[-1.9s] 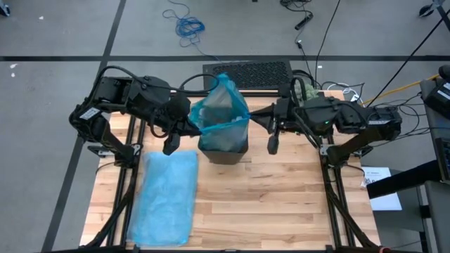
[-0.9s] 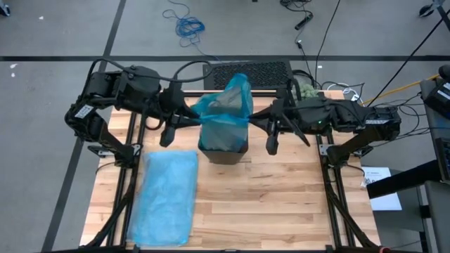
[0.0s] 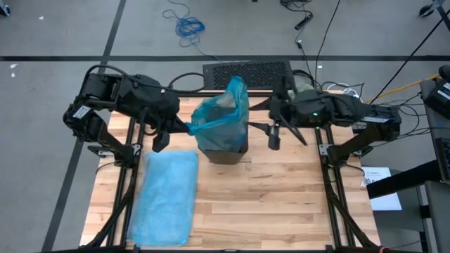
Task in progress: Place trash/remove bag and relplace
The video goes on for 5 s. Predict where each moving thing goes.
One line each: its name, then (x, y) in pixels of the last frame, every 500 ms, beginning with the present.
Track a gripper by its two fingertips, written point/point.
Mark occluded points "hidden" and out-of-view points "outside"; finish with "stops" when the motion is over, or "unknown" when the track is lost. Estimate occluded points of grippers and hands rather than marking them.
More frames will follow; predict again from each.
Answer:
robot's left gripper: (188, 131)/(188, 131) (190, 130)/(190, 130) (190, 129)/(190, 129) (189, 131)/(189, 131) (191, 130)/(191, 130) (192, 129)/(192, 129) (192, 129)/(192, 129) (198, 124)/(198, 128) (213, 103)/(214, 118) (226, 98)/(227, 114) (233, 93)/(233, 108)
robot's right gripper: (247, 122)/(248, 110) (236, 112)/(237, 106) (240, 97)/(240, 97) (249, 85)/(249, 85) (252, 115)/(252, 111) (243, 117)/(244, 103) (243, 111)/(243, 111) (244, 109)/(244, 109) (245, 104)/(245, 104) stops

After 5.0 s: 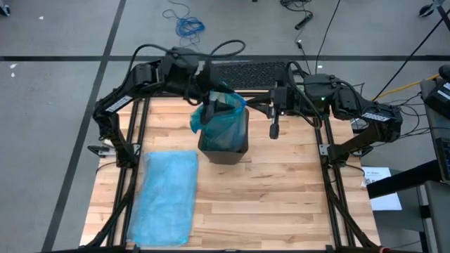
teal drawstring trash bag: (220, 119) (220, 120) (220, 120) (220, 121) (221, 123) (222, 126) (221, 128) (219, 130) (217, 130) (219, 129) (222, 129)
robot's left gripper: (233, 93)/(233, 108) (235, 101)/(231, 116) (233, 93)/(233, 109) (233, 98)/(233, 114) (238, 107)/(238, 108) (235, 114)/(235, 114) (233, 114)/(233, 114) (232, 115)/(232, 115) (230, 115)/(230, 115) (230, 120)/(230, 120) (232, 127)/(232, 127)
robot's right gripper: (245, 103)/(245, 103) (245, 104)/(245, 104) (245, 104)/(245, 104) (245, 102)/(245, 102) (244, 100)/(244, 100) (248, 89)/(248, 89) (260, 86)/(260, 86) (242, 119)/(245, 110) (228, 126)/(230, 123) (229, 116)/(229, 116) (242, 109)/(242, 109)

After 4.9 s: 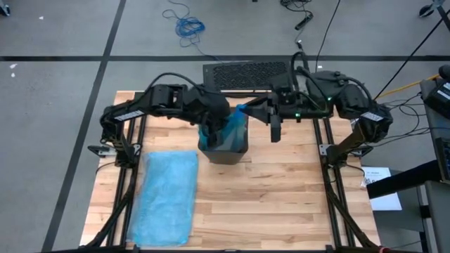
robot's left gripper: (231, 125)/(231, 125) (230, 119)/(230, 119) (210, 103)/(210, 104) (196, 113)/(196, 113) (206, 107)/(206, 107) (216, 102)/(216, 103) (221, 109)/(221, 113) (221, 116)/(221, 117) (217, 114)/(217, 114) (221, 112)/(221, 114) (223, 114)/(223, 119)
robot's right gripper: (240, 109)/(240, 109) (243, 113)/(243, 111) (244, 120)/(245, 106) (248, 121)/(249, 106) stops

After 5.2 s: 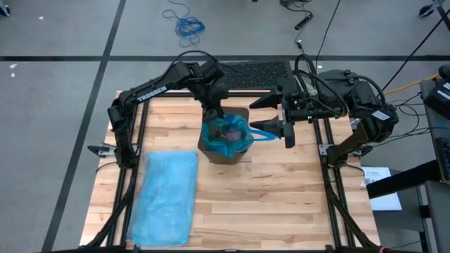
teal drawstring trash bag: (228, 134) (229, 131) (226, 125) (222, 117) (222, 113) (224, 114) (227, 122) (226, 122) (225, 123) (226, 119) (226, 115)
robot's left gripper: (223, 117)/(223, 118) (215, 110)/(215, 110) (208, 96)/(208, 96) (212, 75)/(212, 75) (212, 66)/(212, 66) (211, 73)/(211, 73) (214, 88)/(214, 88) (212, 85)/(212, 85) (206, 75)/(206, 77) (204, 72)/(202, 78) (187, 92)/(187, 98)
robot's right gripper: (250, 124)/(250, 108) (250, 122)/(250, 106) (244, 116)/(247, 101) (231, 132)/(230, 116) (211, 120)/(216, 111) (213, 107)/(219, 100) (225, 87)/(229, 76) (223, 95)/(223, 91) (223, 93)/(223, 93) (228, 81)/(228, 81) (233, 72)/(233, 72)

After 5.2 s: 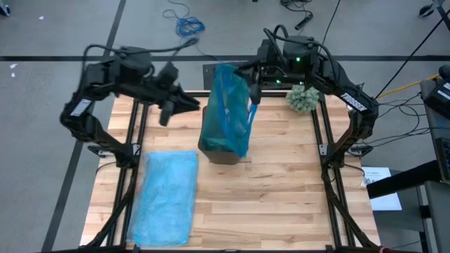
robot's left gripper: (199, 105)/(199, 108) (210, 97)/(210, 97) (219, 102)/(221, 105) (224, 99)/(228, 104) (224, 101)/(225, 101) (215, 95)/(215, 95) (217, 89)/(220, 91) (224, 93)/(225, 94) (208, 85)/(208, 85) (200, 93)/(200, 93) (198, 83)/(198, 83)
robot's right gripper: (233, 70)/(233, 70) (236, 64)/(236, 64) (236, 64)/(236, 64) (238, 61)/(238, 61) (238, 60)/(238, 60) (237, 62)/(237, 62) (237, 62)/(237, 62) (237, 63)/(237, 63) (238, 65)/(238, 65) stops

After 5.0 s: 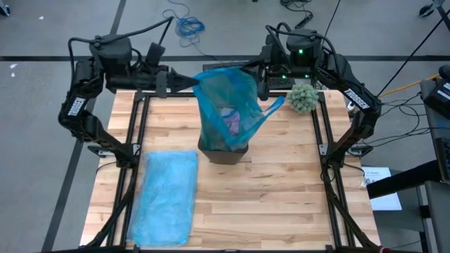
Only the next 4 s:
teal drawstring trash bag: (228, 108) (227, 109) (226, 110) (226, 110) (225, 114) (223, 126) (217, 128) stops
robot's left gripper: (198, 83)/(198, 83) (200, 90)/(200, 90) (200, 94)/(200, 94) (202, 90)/(202, 93) (197, 101)/(198, 105) (194, 107)/(197, 112) (194, 112)/(197, 115) (184, 131)/(186, 132) (185, 135)/(185, 135)
robot's right gripper: (240, 68)/(240, 68) (239, 70)/(239, 66) (236, 76)/(238, 65) (235, 75)/(238, 63) (235, 75)/(238, 63) (235, 75)/(238, 64) (236, 76)/(238, 65) (237, 78)/(239, 66) (239, 82)/(240, 71)

